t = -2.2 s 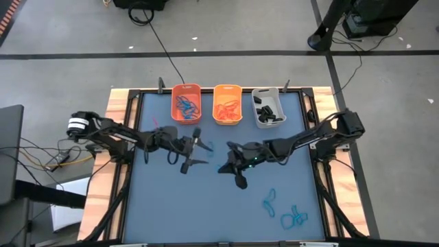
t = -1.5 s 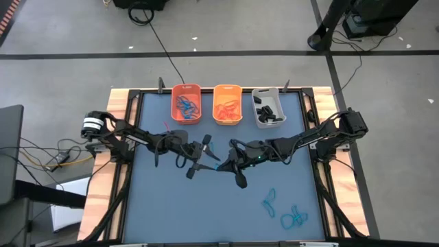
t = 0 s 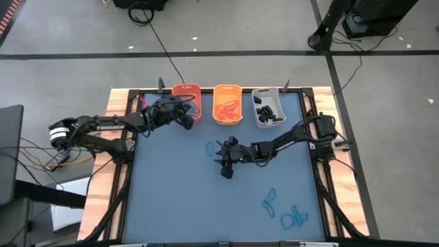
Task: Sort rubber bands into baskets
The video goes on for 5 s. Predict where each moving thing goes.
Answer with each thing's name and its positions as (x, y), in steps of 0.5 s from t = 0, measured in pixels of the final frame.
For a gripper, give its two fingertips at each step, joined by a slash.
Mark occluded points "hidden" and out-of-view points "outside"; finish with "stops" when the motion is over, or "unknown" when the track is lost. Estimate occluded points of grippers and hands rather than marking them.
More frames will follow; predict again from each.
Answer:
teal rubber band: (210, 148) (210, 148) (210, 148) hidden (218, 166) (217, 165) (217, 163) (216, 157) (209, 133) (192, 109) (189, 108)
robot's left gripper: (191, 105)/(191, 106) (181, 101)/(187, 105) (191, 102)/(196, 108) (199, 114)/(202, 121) (213, 149)/(210, 158) (219, 155)/(216, 164) (218, 160)/(217, 164) (218, 157)/(217, 157) (213, 127)/(213, 127) (190, 105)/(190, 105) (182, 101)/(186, 105)
robot's right gripper: (215, 161)/(216, 154) (210, 156)/(211, 150) (211, 156)/(211, 151) (213, 159)/(213, 159) (217, 176)/(217, 176) (217, 169)/(217, 169) (217, 167)/(217, 167) (215, 161)/(215, 160) (228, 151)/(230, 144) (249, 163)/(252, 157) (254, 174)/(257, 168)

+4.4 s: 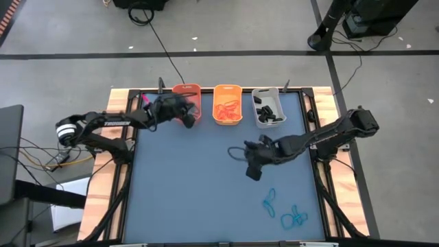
teal rubber band: (271, 196) hidden hidden hidden hidden hidden (240, 164) (227, 154) (225, 151) (220, 138) (201, 111)
robot's left gripper: (194, 105)/(194, 105) (183, 102)/(186, 104) (193, 105)/(197, 112) (209, 132)/(210, 140) (211, 140)/(212, 148) (218, 148)/(219, 156) (223, 153)/(223, 161) (226, 149)/(227, 157) (226, 153)/(226, 154) (220, 142)/(220, 142) (200, 115)/(200, 115)
robot's right gripper: (245, 161)/(248, 154) (253, 172)/(256, 166) (273, 186)/(275, 179) (275, 191)/(278, 184) (274, 195)/(276, 191) (263, 183)/(263, 183) (242, 160)/(242, 160) (228, 149)/(228, 149) (225, 147)/(225, 147) (230, 151)/(232, 146) (240, 172)/(243, 165)

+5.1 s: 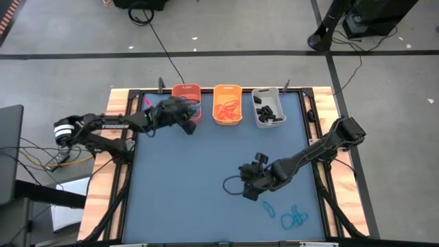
teal rubber band: (196, 106) (188, 108) stops
teal rubber band: (269, 209) (269, 209) hidden hidden hidden hidden hidden hidden hidden hidden (222, 156)
robot's left gripper: (196, 111)/(196, 111) (184, 105)/(184, 105) (187, 104)/(192, 109) (205, 120)/(207, 127) (213, 132)/(213, 141) (213, 139)/(213, 148) (213, 143)/(212, 152) (211, 153)/(211, 162) (219, 161)/(220, 170) (221, 158)/(223, 166) (222, 153)/(223, 160)
robot's right gripper: (243, 177)/(246, 170) (255, 193)/(257, 186) (266, 204)/(269, 197) (269, 207)/(271, 200) (268, 206)/(269, 201) (267, 206)/(269, 201) (269, 207)/(270, 202) (265, 202)/(265, 202) (245, 179)/(245, 179) (230, 161)/(230, 161) (225, 157)/(225, 156)

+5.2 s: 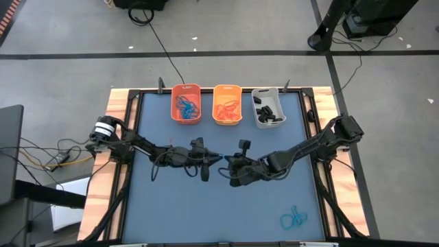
teal rubber band: (222, 156) hidden hidden hidden hidden hidden (186, 108) stops
teal rubber band: (298, 213) (298, 213) (298, 213) hidden hidden hidden hidden hidden hidden (242, 169) (230, 173)
robot's left gripper: (222, 155)/(223, 157) (217, 139)/(217, 140) (197, 111)/(197, 112) (187, 103)/(188, 103) (183, 98)/(189, 102) (204, 112)/(207, 118) (210, 122)/(211, 130) (210, 123)/(212, 131) (213, 136)/(213, 145) (219, 145)/(218, 154) (221, 164)/(217, 173)
robot's right gripper: (225, 157)/(225, 156) (233, 159)/(234, 154) (251, 185)/(253, 179) (271, 205)/(273, 199) (287, 212)/(289, 206) (293, 214)/(296, 209) (292, 214)/(295, 210) (293, 210)/(293, 210) (274, 195)/(274, 195) (248, 176)/(248, 176) (229, 174)/(229, 174)

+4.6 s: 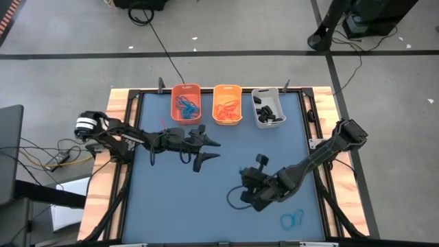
teal rubber band: (242, 169) (227, 174) (219, 174) (218, 168) (218, 161) (212, 147) (201, 128) (191, 109) stops
robot's left gripper: (220, 146)/(220, 155) (221, 167)/(217, 176) (223, 168)/(219, 178) (223, 170)/(221, 175) (223, 169)/(223, 169) (222, 157)/(222, 157) (210, 129)/(210, 130) (195, 116)/(195, 116) (185, 106)/(189, 109) (186, 104)/(191, 110) (208, 125)/(209, 134)
robot's right gripper: (242, 174)/(242, 174) (226, 175)/(226, 175) (216, 175)/(216, 175) (215, 167)/(215, 167) (216, 163)/(216, 161) (224, 158)/(227, 151) (255, 180)/(257, 173) (279, 194)/(282, 188) (288, 201)/(291, 194) (296, 212)/(300, 206) (295, 218)/(299, 212)

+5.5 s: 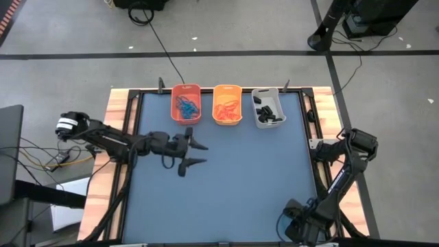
teal rubber band: hidden hidden hidden hidden hidden (221, 167) (216, 167) (213, 166) (213, 160) (202, 137) (192, 113)
round teal rubber band: (287, 222) (287, 222) (287, 222) hidden hidden (272, 216) (272, 216) (272, 216) (272, 216) hidden hidden
robot's left gripper: (208, 149)/(207, 159) (212, 156)/(210, 167) (217, 158)/(215, 169) (216, 156)/(213, 167) (215, 161)/(213, 172) (215, 163)/(212, 174) (214, 164)/(211, 174) (213, 167)/(212, 171) (214, 159)/(214, 159) (208, 133)/(208, 133) (190, 108)/(190, 108)
robot's right gripper: (297, 227)/(301, 221) (296, 226)/(300, 220) (296, 221)/(298, 219) (286, 222)/(286, 221) (251, 187)/(251, 187) (224, 176)/(224, 176) (215, 173)/(215, 173) (210, 171)/(210, 171) (217, 169)/(217, 164) (253, 173)/(256, 167) (267, 195)/(271, 190)

